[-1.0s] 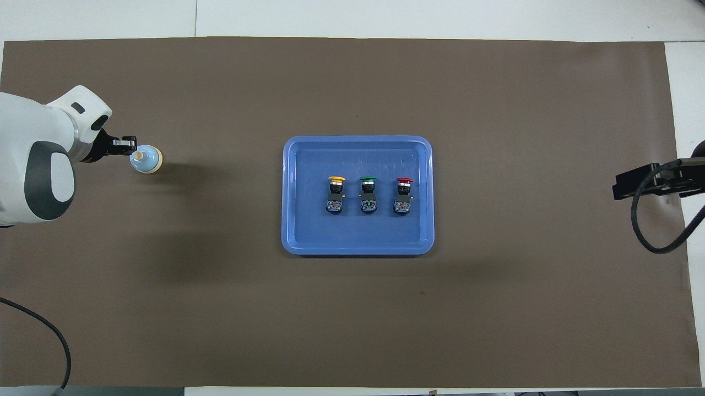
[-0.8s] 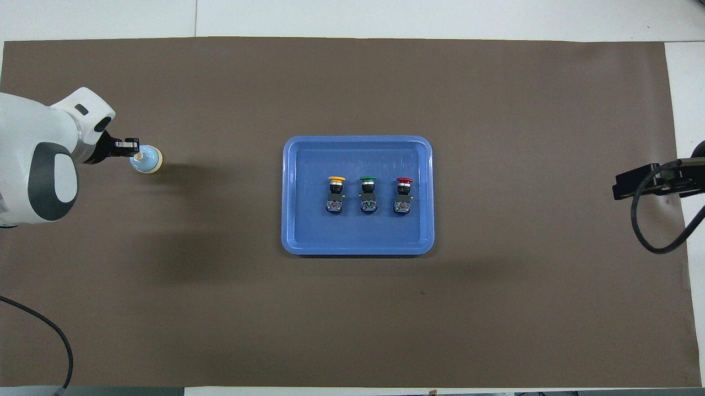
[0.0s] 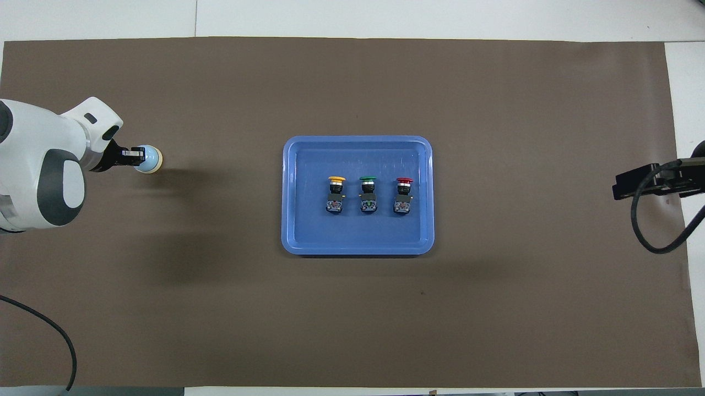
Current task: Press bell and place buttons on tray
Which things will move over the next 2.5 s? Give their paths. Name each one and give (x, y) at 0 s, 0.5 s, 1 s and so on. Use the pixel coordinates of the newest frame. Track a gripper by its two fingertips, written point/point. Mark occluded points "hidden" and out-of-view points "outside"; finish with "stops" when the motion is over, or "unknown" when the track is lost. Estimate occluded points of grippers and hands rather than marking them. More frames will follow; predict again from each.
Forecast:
robot's left gripper: (136, 158)/(135, 158) (136, 160)/(136, 160) (95, 143)/(93, 143) (63, 159)/(16, 163) (64, 168)/(8, 172) (68, 172)/(13, 177)

